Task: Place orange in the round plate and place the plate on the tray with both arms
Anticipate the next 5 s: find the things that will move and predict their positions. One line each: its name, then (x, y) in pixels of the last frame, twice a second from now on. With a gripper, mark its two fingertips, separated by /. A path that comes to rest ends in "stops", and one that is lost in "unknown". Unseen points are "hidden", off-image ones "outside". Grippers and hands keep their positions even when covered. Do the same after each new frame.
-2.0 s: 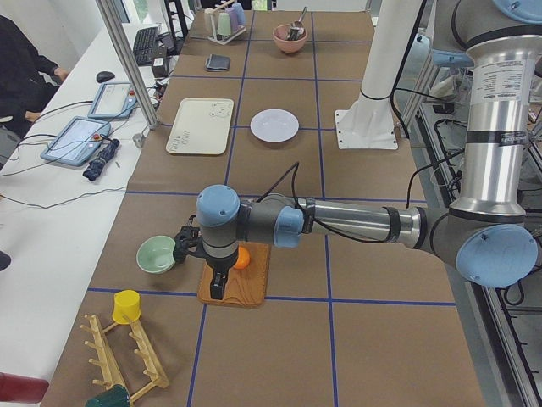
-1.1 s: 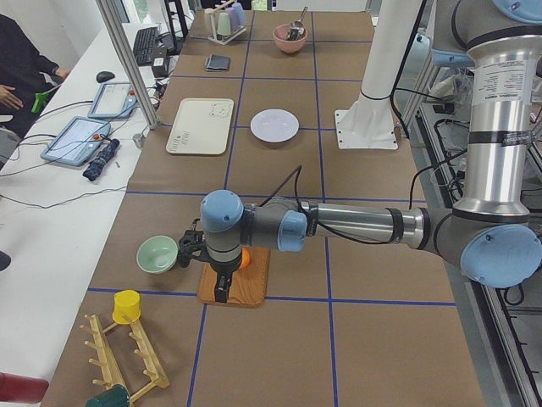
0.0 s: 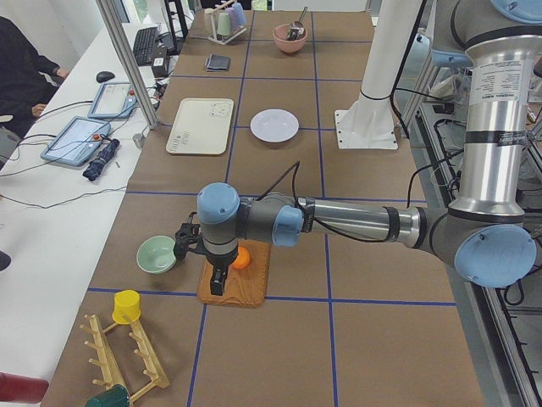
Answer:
orange: (240, 258) (240, 258) (240, 258) (240, 258) (240, 258) (237, 249) (232, 238) (228, 226) (231, 173) (238, 121) (262, 116)
robot's left gripper: (221, 290)/(228, 260) (220, 261)/(224, 235) (226, 261)/(229, 238) (230, 264)/(234, 241) (233, 267)/(236, 245) (236, 270)/(239, 248) (237, 269)/(240, 248) (228, 241)/(231, 224) (213, 174)/(213, 159) (243, 124)/(240, 112) (263, 123)/(260, 112)

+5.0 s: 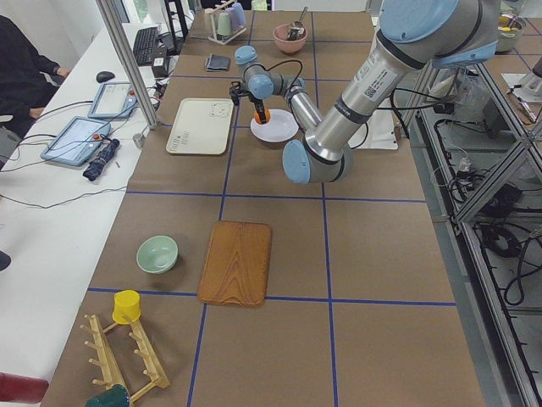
orange: (262, 116) (266, 120) (270, 123) (274, 126) stops
robot's left gripper: (263, 123)/(260, 112) (272, 131)/(269, 120) (274, 132)/(271, 122) (274, 132)/(271, 119) (263, 126)/(260, 111) (234, 138)/(232, 121) (208, 170)/(205, 152) (194, 186)/(195, 166) (190, 188)/(191, 168) stops
robot's right gripper: (272, 10)/(272, 4) (272, 10)/(272, 4) (272, 10)/(272, 4) (270, 10)/(271, 3) (263, 9)/(264, 4) (248, 26)/(250, 22) (245, 61)/(250, 58) (256, 82)/(262, 83) (262, 92)/(267, 96) (268, 99)/(273, 104) (271, 104)/(276, 108)

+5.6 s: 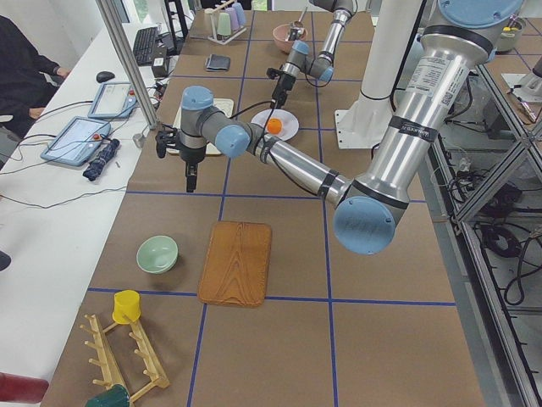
white round plate: (274, 125) (274, 125) (274, 126) (274, 127) (273, 128) (271, 128) (267, 126) (263, 123) (248, 122) (227, 121) (205, 120)
robot's right gripper: (272, 108)/(277, 112) (272, 110)/(277, 114) (272, 112)/(277, 116) (272, 112)/(278, 117) (271, 113)/(276, 117) (270, 115)/(273, 117) (270, 115)/(271, 116) (266, 113)/(266, 113) (248, 103)/(248, 104) (219, 103)/(220, 103) (212, 105)/(213, 106)

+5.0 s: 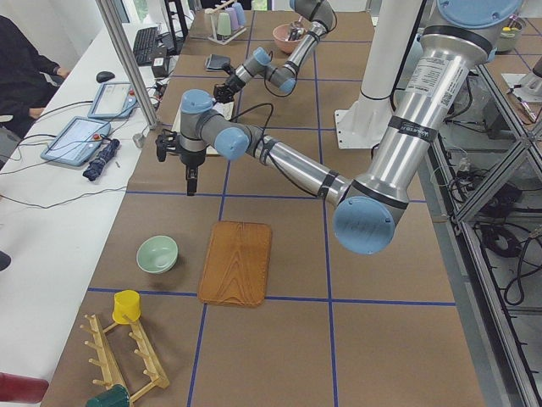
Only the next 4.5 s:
robot's left gripper: (190, 195)/(190, 175) (187, 198)/(187, 178) (187, 197)/(187, 178) (191, 202)/(191, 182) (202, 237)/(208, 213) (229, 285)/(237, 257) (243, 301)/(248, 271) stops
robot's right gripper: (212, 105)/(213, 106) (212, 106)/(214, 107) (218, 96)/(226, 95) (231, 58)/(236, 51) (253, 21)/(252, 11) (270, 4)/outside outside (281, 0)/outside (278, 4)/outside (277, 5)/outside

